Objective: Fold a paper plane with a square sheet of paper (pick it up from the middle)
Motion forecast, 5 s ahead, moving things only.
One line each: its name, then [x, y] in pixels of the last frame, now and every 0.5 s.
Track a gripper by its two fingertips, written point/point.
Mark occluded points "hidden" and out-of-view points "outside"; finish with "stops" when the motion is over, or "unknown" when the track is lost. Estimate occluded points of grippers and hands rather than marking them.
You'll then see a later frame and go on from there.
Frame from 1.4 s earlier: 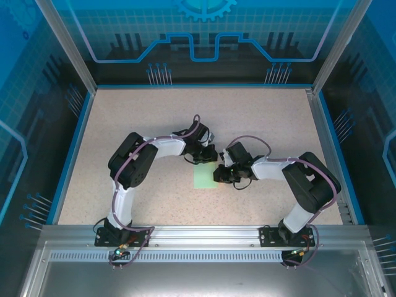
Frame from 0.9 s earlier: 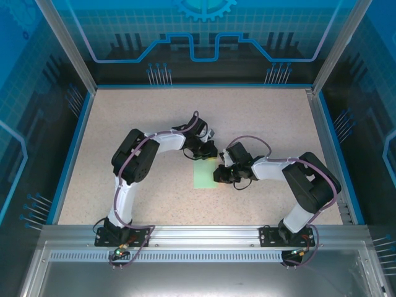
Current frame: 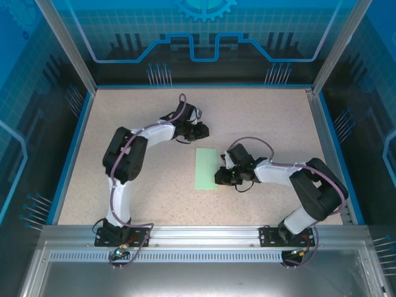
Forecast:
robot's left gripper: [204, 135]/[208, 135] [180, 160]/[188, 156] [186, 174]/[195, 169] [191, 182]/[201, 177] [193, 181]/[201, 176] [195, 176]/[202, 172] [196, 178]/[201, 175] [200, 178]/[204, 176] [205, 172]/[211, 169] stops
robot's right gripper: [216, 181]/[218, 181] [207, 160]/[211, 160] [210, 156]/[214, 157] [210, 155]/[213, 157] [209, 155]/[213, 156] [209, 155]/[213, 156] [209, 155]/[212, 156] [209, 155]/[212, 156] [209, 155]/[212, 156] [214, 154]/[220, 156] [214, 168]/[219, 169]

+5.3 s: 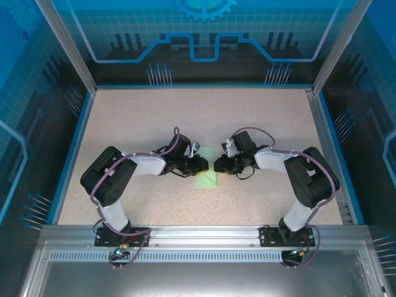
robot's right gripper: [214, 170]/[217, 171] [214, 168]/[215, 169] [215, 168]/[216, 169] [216, 168]/[217, 169] [216, 169]/[217, 169] [216, 169]/[218, 169] [215, 163]/[218, 164] [212, 178]/[214, 178] [212, 181]/[214, 181] [212, 180]/[214, 180] [214, 184]/[216, 184]

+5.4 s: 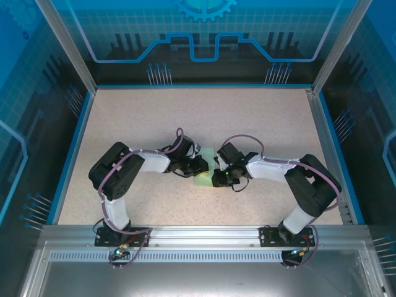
robot's left gripper: [207, 172]/[208, 171] [207, 172]/[208, 171] [207, 172]/[208, 171] [207, 172]/[208, 171] [207, 172]/[208, 171] [207, 172]/[209, 171] [207, 172]/[209, 171] [207, 172]/[210, 171] [211, 175]/[213, 175] [211, 180]/[213, 179] [208, 177]/[210, 176]

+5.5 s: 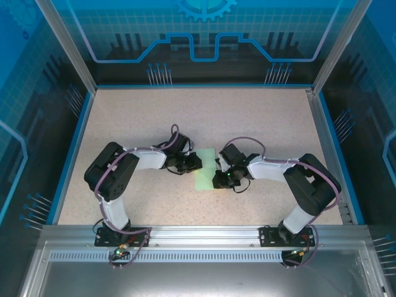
robot's left gripper: [199, 168]/[201, 167] [189, 154]/[192, 154] [200, 168]/[202, 168] [203, 171]/[205, 170] [202, 172]/[203, 171] [201, 172]/[203, 171] [201, 172]/[203, 171] [201, 172]/[203, 171] [202, 167]/[206, 165] [197, 173]/[204, 170] [197, 174]/[204, 170]
robot's right gripper: [215, 186]/[217, 186] [215, 186]/[217, 186] [213, 178]/[215, 178] [214, 175]/[216, 175] [210, 176]/[212, 176] [206, 176]/[208, 176] [208, 180]/[210, 180] [217, 188]/[219, 188] [217, 176]/[219, 176] [212, 170]/[215, 170] [214, 169]/[217, 170]

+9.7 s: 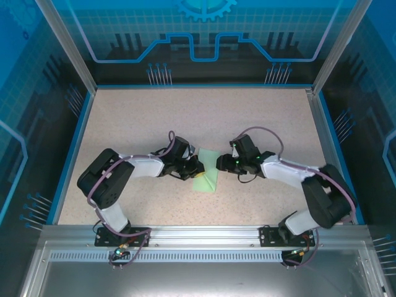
light green folded paper: [207, 171] [185, 144] [182, 136] [191, 141] hidden [202, 160] [203, 162] [206, 165] [214, 168] stops
robot's left gripper: [204, 172]/[205, 172] [190, 146]/[190, 146] [180, 140]/[181, 141] [198, 154]/[199, 154] [201, 164]/[209, 168] [195, 147]/[207, 147] [159, 163]/[175, 155] [162, 163]/[179, 153] [177, 165]/[192, 158] [192, 175]/[205, 171] [193, 178]/[207, 173]
robot's right gripper: [218, 165]/[227, 167] [234, 156]/[254, 160] [245, 158]/[265, 164] [256, 159]/[275, 166] [254, 162]/[273, 169] [237, 151]/[254, 156] [185, 151]/[201, 152] [190, 162]/[205, 160] [205, 159]/[219, 157] [220, 167]/[236, 173] [219, 173]/[234, 179]

